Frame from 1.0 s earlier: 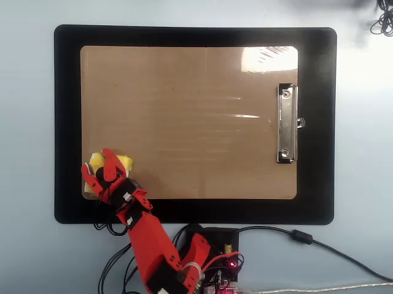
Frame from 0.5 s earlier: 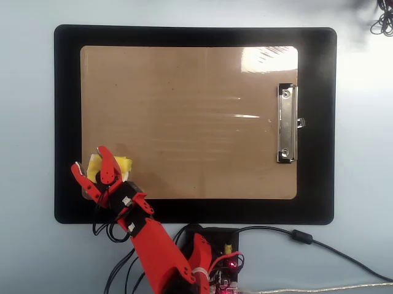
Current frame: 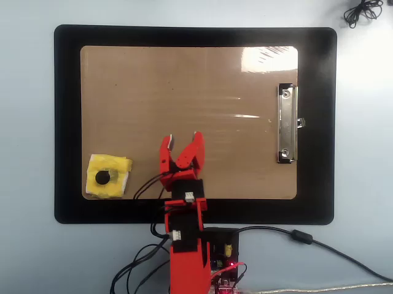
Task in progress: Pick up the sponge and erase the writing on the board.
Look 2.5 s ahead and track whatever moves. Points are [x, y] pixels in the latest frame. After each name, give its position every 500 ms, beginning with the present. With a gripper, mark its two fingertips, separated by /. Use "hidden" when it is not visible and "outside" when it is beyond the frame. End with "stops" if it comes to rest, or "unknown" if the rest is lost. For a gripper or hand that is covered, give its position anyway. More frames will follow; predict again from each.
red robot gripper: [171, 135]/[195, 132] [196, 193]/[211, 194] [199, 216]/[210, 218] [193, 219]/[201, 220] [192, 223]/[200, 224] [192, 223]/[200, 224]

